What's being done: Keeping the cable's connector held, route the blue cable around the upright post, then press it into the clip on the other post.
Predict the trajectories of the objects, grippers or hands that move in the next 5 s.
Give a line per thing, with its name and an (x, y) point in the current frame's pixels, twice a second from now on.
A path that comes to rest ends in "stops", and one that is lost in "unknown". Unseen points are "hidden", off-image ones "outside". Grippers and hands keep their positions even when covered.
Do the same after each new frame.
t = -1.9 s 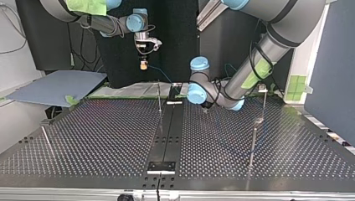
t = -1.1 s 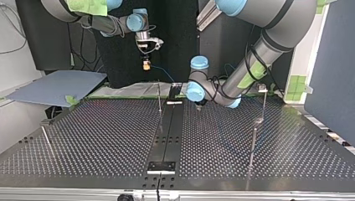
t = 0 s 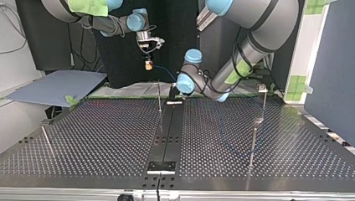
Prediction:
blue cable: (219, 113) (220, 112) (221, 110) (223, 109) (224, 109) (225, 109) (225, 108) (226, 108) (225, 108) (222, 108) (218, 108)
robot's left gripper: (186, 95) (182, 85) (173, 75) (167, 71) (165, 70) (166, 71) (167, 75) (170, 77) (171, 81) (168, 85) (165, 89)
robot's right gripper: (149, 66) (149, 66) (150, 65) (151, 65) (151, 65) (151, 65) (151, 65) (147, 69) (144, 73) (139, 75) (136, 79)

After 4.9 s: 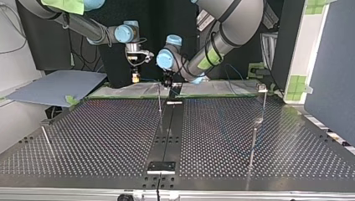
robot's left gripper: (165, 88) (169, 86) (168, 90) (170, 92) (170, 93) (168, 94) (169, 97) (173, 102) (175, 104) (175, 103) (175, 99)
robot's right gripper: (136, 78) (135, 80) (133, 83) (129, 85) (126, 87) (124, 88) (122, 91) (119, 96) stops

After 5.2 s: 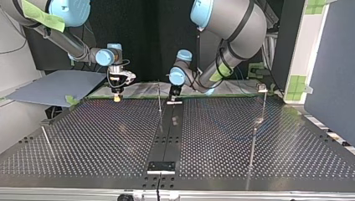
robot's left gripper: (173, 96) (172, 91) (171, 84) (165, 83) (165, 83) (165, 83) (165, 82) (170, 77) (176, 70) (183, 62) (186, 59)

